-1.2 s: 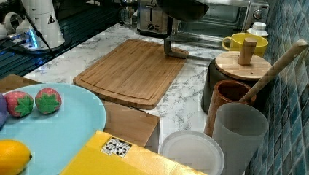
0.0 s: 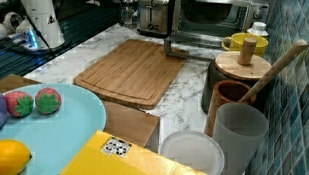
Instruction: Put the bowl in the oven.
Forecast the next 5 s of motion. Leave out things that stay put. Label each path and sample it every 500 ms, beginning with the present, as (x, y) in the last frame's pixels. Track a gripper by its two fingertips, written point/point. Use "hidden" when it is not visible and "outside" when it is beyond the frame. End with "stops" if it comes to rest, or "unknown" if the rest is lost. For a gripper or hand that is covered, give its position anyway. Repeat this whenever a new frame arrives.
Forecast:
black bowl: (207, 11) (208, 16) (210, 20) (211, 24) (214, 25) stops
robot gripper: (189, 6)/(185, 8) (193, 11)/(189, 12) (197, 15)/(193, 17) (201, 20)/(197, 21) (206, 22)/(200, 22) (209, 22)/(202, 22) (209, 21)/(201, 21) (210, 20)/(201, 19) (212, 18)/(202, 17) (216, 14)/(207, 12) (218, 12)/(211, 10)

